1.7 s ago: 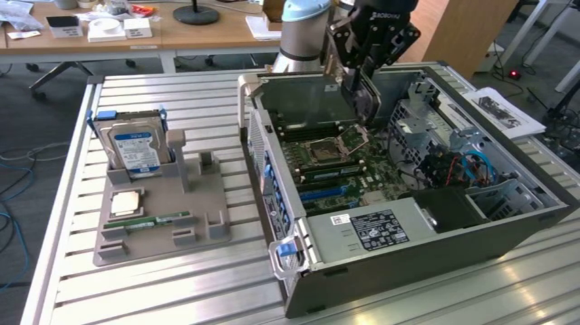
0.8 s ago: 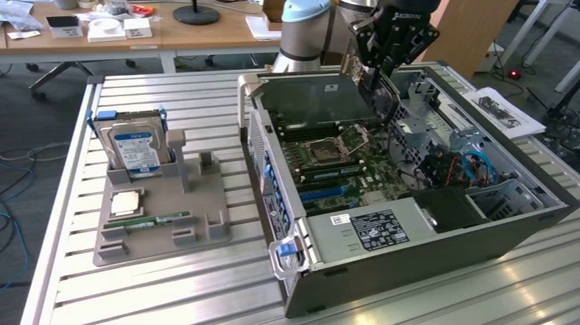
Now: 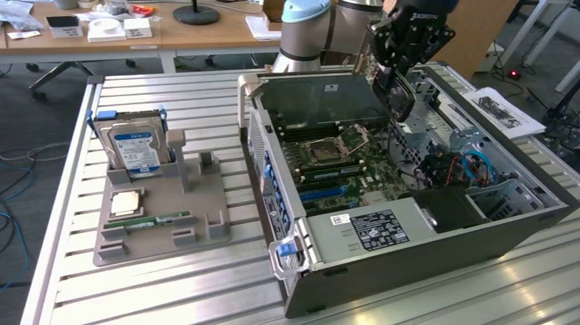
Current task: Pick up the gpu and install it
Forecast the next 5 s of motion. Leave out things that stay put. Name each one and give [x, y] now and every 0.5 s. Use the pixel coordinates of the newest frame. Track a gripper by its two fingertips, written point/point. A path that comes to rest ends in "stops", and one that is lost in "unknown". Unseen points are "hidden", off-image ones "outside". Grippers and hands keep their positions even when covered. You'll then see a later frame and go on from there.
graphics card: [388, 83] [395, 82] [403, 81] [409, 80] stops
gripper: [393, 84]/[383, 85] [401, 83]/[392, 84] [409, 83]/[400, 83] [416, 82]/[407, 83] stops

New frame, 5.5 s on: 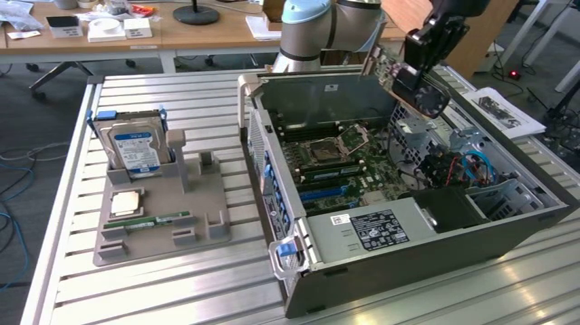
graphics card: [410, 82] [408, 83] [408, 84] [407, 85] [406, 85] [405, 85] [404, 86] [402, 87] stops

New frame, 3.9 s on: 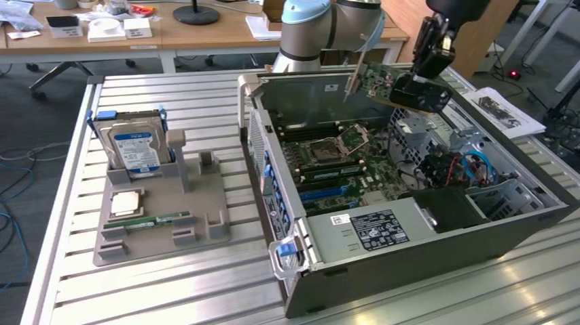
graphics card: [401, 88] [401, 88] [401, 89] [400, 90] [400, 91] [400, 92] [400, 93] [400, 94] [400, 95] [397, 96] [395, 98]

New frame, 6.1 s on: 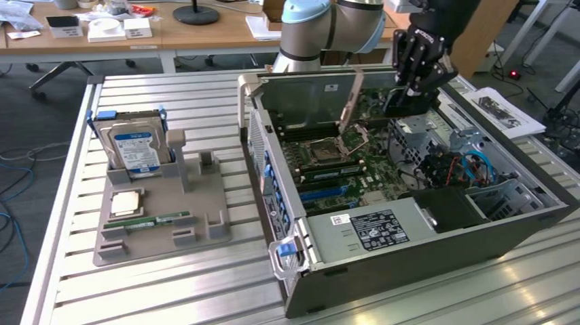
graphics card: [389, 102] [387, 103] [385, 103] [383, 104] [381, 105] [379, 106] [377, 109] [375, 114] [373, 118] [371, 121] [368, 125]
gripper: [398, 98]/[403, 104] [396, 99]/[400, 105] [393, 100]/[397, 107] [391, 101]/[395, 107] [390, 101]/[394, 108] [389, 102]/[394, 108] [387, 106]/[391, 112] [385, 110]/[389, 117] [382, 114]/[386, 121] [379, 118]/[383, 124] [377, 122]/[381, 128]

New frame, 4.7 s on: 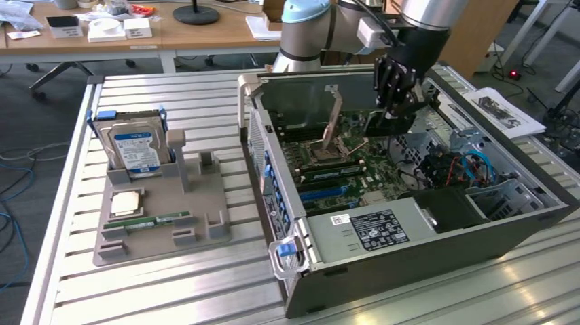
graphics card: [370, 123] [367, 127] [366, 130] [364, 133] [363, 136] [362, 139] [361, 142] [359, 145] [358, 148] stops
gripper: [378, 119]/[382, 126] [376, 123]/[380, 130] [373, 127]/[377, 134] [370, 129]/[374, 136] [368, 131]/[372, 137] [369, 134]/[373, 141] [370, 138]/[374, 145] [370, 141]/[373, 147] [368, 144]/[371, 151] [367, 145]/[371, 152] [363, 146]/[366, 152]

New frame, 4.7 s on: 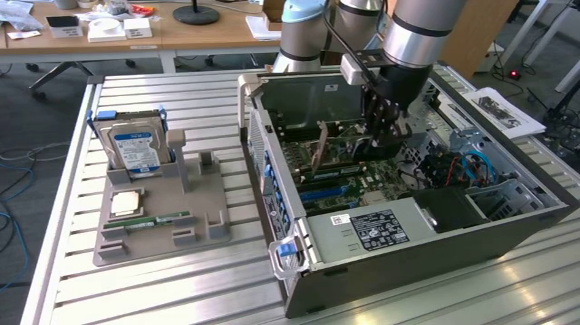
graphics card: [356, 150] [354, 152] [352, 154] [350, 156] [349, 159] [348, 161] [347, 163] [346, 164] stops
gripper: [366, 145]/[370, 152] [361, 146]/[365, 153] [359, 149]/[362, 156] [357, 151]/[361, 158] [358, 154]/[361, 161] [357, 156]/[360, 163] [356, 158]/[359, 165] [355, 159]/[359, 166] stops

